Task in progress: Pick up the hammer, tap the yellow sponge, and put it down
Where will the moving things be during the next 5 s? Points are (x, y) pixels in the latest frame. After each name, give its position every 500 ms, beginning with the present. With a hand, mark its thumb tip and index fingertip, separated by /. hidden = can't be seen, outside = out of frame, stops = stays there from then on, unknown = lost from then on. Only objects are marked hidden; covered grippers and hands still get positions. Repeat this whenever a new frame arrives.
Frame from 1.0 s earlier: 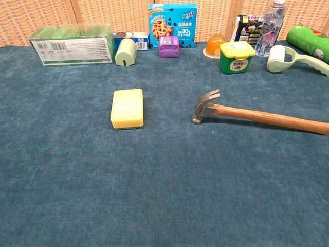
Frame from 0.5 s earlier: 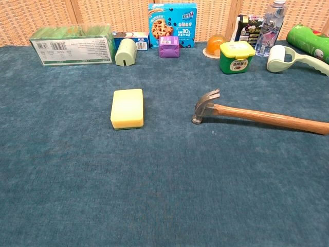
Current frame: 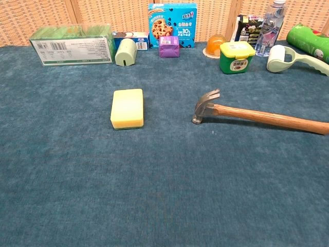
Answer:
claw hammer with wooden handle: (257, 115) (257, 115) (257, 115) (257, 115) (257, 115) (253, 113) (245, 102) (213, 90) (192, 89) (187, 99) (184, 83)
five-fingered robot hand: outside outside (326, 82)/(320, 61) (274, 111)/(259, 82) (250, 125)/(236, 100) (234, 122)/(231, 105) (215, 106)/(221, 93) (181, 92)/(190, 79) (161, 94)/(169, 81) (164, 108)/(168, 95) (152, 90)/(160, 75)

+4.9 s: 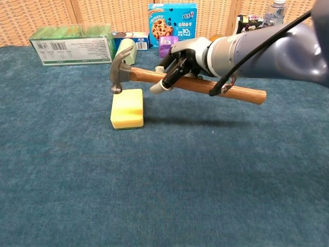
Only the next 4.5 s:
claw hammer with wooden handle: (184, 82) (185, 85) (185, 98) (211, 78) (254, 88) (265, 102) (270, 112) (271, 125) stops
five-fingered robot hand: (152, 90)/(160, 75) (152, 91)/(161, 77) (166, 107)/(168, 94) (180, 87)/(184, 72) (223, 98)/(228, 84) (236, 110)/(239, 97) (242, 111)/(235, 93) (250, 101)/(239, 77) (308, 78)/(313, 55) outside

